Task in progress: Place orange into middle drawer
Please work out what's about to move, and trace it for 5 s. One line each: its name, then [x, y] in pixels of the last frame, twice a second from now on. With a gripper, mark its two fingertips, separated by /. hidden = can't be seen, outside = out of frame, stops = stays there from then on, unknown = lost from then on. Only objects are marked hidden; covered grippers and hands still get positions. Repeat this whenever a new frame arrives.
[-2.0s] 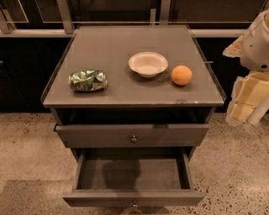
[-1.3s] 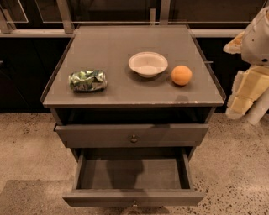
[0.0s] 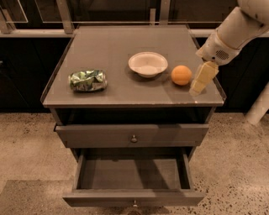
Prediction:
orange: [182, 76] [181, 76] [182, 75] [179, 78] [178, 79] [178, 79] [179, 79] [192, 102] [206, 125] [215, 141] [216, 141]
robot gripper with yellow fingers: [193, 94]/[193, 83] [181, 99]/[182, 82] [177, 100]/[179, 81] [174, 94]/[175, 81] [173, 92]/[173, 81] [174, 92]/[174, 81] [174, 92]/[174, 81] [188, 116]/[187, 102] [201, 140]/[200, 124] [209, 156]/[209, 138] [210, 156]/[210, 138]

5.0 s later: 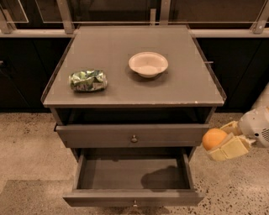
orange: [216, 141] [216, 147] [218, 156] [218, 156] [215, 157] [206, 162] [189, 170] [184, 170] [171, 170] [166, 171] [163, 172]
robot gripper with yellow fingers: [210, 156]/[210, 138] [208, 158]/[209, 143] [208, 164]/[213, 150] [208, 162]/[213, 150] [205, 164]/[210, 152] [196, 169]/[200, 157] [179, 178]/[184, 166] [175, 178]/[179, 166] [163, 179]/[166, 167] [158, 180]/[161, 168] [155, 180]/[158, 168]

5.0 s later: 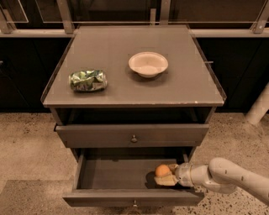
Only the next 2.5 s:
orange: [163, 172] [158, 172] [155, 171] stops
robot gripper with yellow fingers: [155, 180]/[158, 168] [151, 180]/[154, 168] [148, 179]/[150, 168] stops

